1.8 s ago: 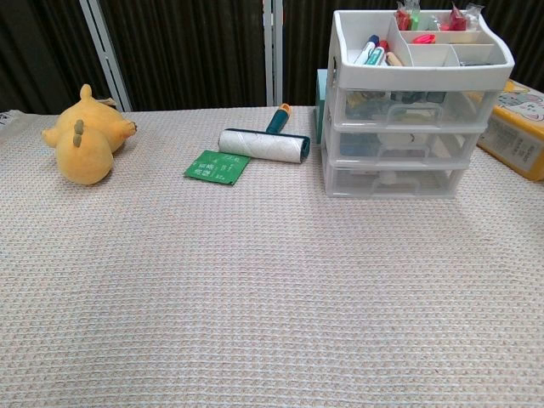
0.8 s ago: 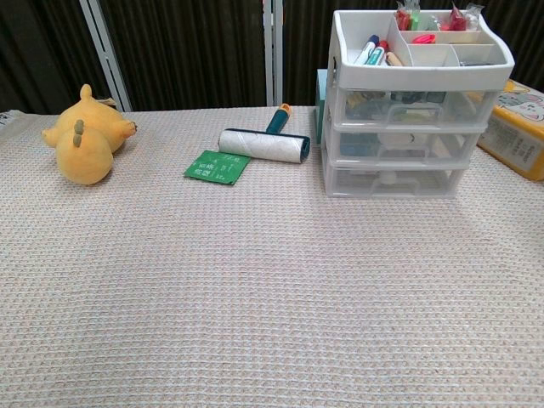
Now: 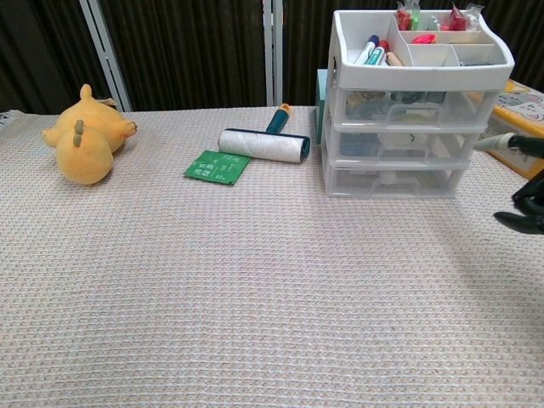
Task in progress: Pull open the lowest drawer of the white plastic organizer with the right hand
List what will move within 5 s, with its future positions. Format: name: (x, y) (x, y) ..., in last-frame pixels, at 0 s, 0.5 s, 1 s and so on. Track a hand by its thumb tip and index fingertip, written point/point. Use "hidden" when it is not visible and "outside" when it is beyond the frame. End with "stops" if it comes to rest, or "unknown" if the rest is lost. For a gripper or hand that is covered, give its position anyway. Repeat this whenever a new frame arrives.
clear plastic drawer: (392, 173) (392, 173) (392, 173) (392, 173) (392, 173) (392, 173) (392, 173) (391, 172) (390, 173) (387, 178) (386, 183)
five-fingered robot hand: (475, 146)/(495, 215) (407, 184)/(412, 215) (388, 200)/(380, 206) (383, 202)/(379, 196) (380, 200)/(383, 189) (378, 196)/(385, 183) (376, 193)/(385, 178) (373, 190)/(384, 173) (371, 192)/(383, 174) (369, 199)/(381, 181) (376, 211)/(383, 192)

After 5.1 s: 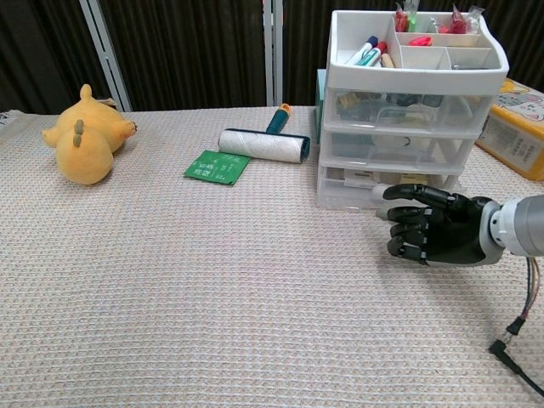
clear plastic drawer: (386, 184) (386, 184) (386, 184) (386, 184) (385, 187) (384, 199) (382, 211) (380, 220) stops
small white box: (361, 178) (361, 178) (361, 178) (361, 178) (361, 180) (359, 190) (355, 206) (352, 217) stops
five-fingered robot hand: (377, 213)/(384, 195) (379, 189)/(384, 186) (395, 176)/(398, 183) (409, 178)/(413, 188) (404, 195)/(414, 203) (396, 215)/(410, 225) (392, 233)/(410, 245) (392, 241)/(409, 260) (390, 223)/(404, 263) (386, 187)/(400, 240) (380, 154)/(400, 209)

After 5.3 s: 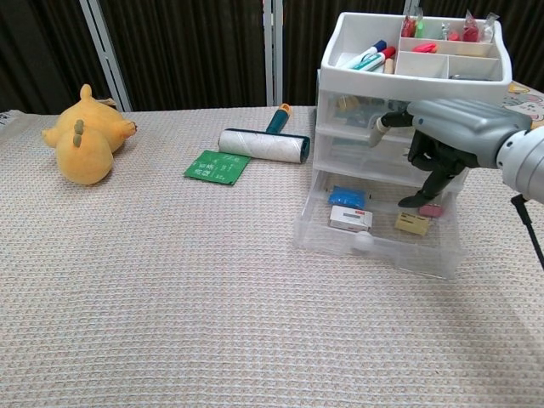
small white box: (351, 219) (351, 219) (351, 219) (351, 219) (351, 219) (350, 219) (351, 220) (355, 224) (363, 226) (370, 228) (370, 228)
five-fingered robot hand: (371, 145)/(400, 204) (354, 168)/(390, 220) (350, 185)/(391, 228) (347, 194)/(394, 232) (335, 201)/(389, 239) (330, 207)/(379, 236) (330, 210)/(374, 234) (336, 213)/(376, 235) (346, 210)/(385, 236) (354, 201)/(396, 236) (345, 196)/(399, 234)

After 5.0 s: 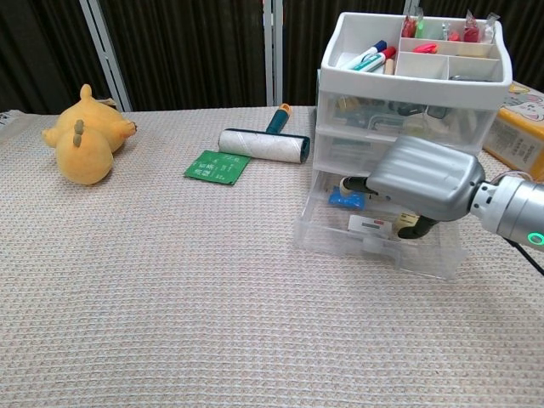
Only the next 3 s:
small white box: (370, 228) (367, 227) (363, 226) (369, 223) (388, 206) (435, 185) (485, 177)
five-fingered robot hand: (345, 196)/(399, 234) (342, 215)/(388, 241) (342, 221)/(380, 241) (348, 215)/(386, 240) (369, 196)/(405, 226) (416, 171)/(453, 206) (466, 161)/(504, 199)

